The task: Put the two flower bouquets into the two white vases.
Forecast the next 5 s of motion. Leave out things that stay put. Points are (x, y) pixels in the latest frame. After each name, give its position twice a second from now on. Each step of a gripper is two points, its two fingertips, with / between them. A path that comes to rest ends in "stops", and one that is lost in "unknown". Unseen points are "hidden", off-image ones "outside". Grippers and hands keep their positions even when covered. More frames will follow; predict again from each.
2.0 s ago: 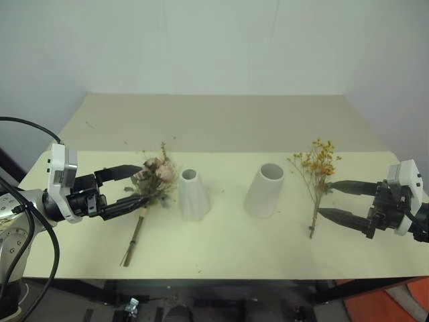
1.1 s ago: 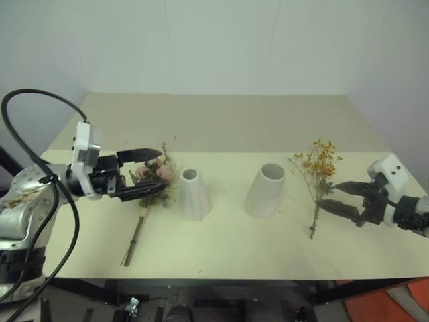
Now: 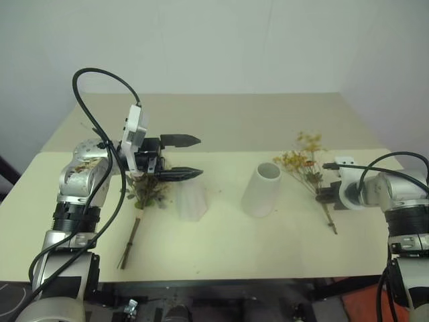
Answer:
yellow flower bouquet: (310, 179) (353, 95) (331, 47) (306, 63) (286, 83) (273, 105) (270, 145) stops
left gripper: (201, 141)/(203, 172) (197, 140)/(198, 168) (199, 139)/(200, 166) (198, 140)/(200, 167) (198, 140)/(200, 167) (198, 140)/(199, 167) (197, 140)/(198, 168) (163, 157)/(172, 180) (129, 174)/(146, 192) (124, 195)/(142, 207) (135, 207)/(153, 216)
right gripper: (320, 196)/(316, 199) (342, 135)/(339, 137) (310, 85)/(306, 87) (288, 111)/(284, 113) (271, 133)/(267, 135) (265, 148)/(261, 151) (281, 154)/(259, 170) (284, 158)/(270, 181) (287, 163)/(281, 193) (286, 162)/(284, 195) (285, 159)/(284, 192)

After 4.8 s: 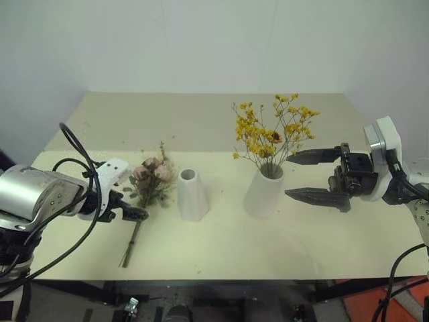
pink rose bouquet: (148, 196) (148, 196) (152, 195) (143, 142) (147, 87) (166, 61) (168, 41) (180, 38) (186, 44) (189, 50) (189, 58)
left gripper: (131, 206)/(148, 215) (140, 207)/(161, 217) (146, 210)/(159, 215) (142, 172)/(146, 174) (150, 130)/(153, 132) (170, 109)/(173, 112) (175, 98)/(179, 101) (189, 96)/(193, 100) (194, 100)/(198, 103) (195, 103)/(199, 107) (194, 110)/(198, 114)
right gripper: (286, 158)/(284, 192) (285, 160)/(284, 193) (284, 161)/(284, 195) (281, 168)/(281, 202) (277, 174)/(275, 208) (273, 175)/(268, 210) stops

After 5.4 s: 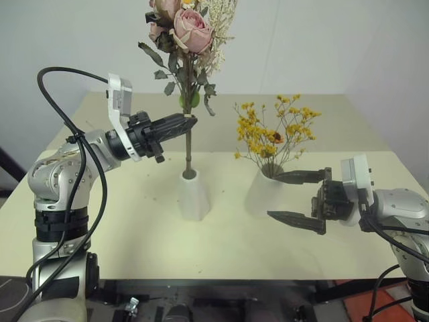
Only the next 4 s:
pink rose bouquet: (189, 64) (190, 76) (189, 85) (189, 92) (189, 99) (190, 107) (191, 112) stops
left gripper: (194, 116)/(198, 119) (193, 126)/(197, 130) (192, 133)/(196, 136) (192, 138)/(196, 141) (192, 143)/(196, 146) (192, 149)/(196, 153) (192, 149)/(199, 155) (176, 159)/(187, 172) (156, 171)/(172, 192)

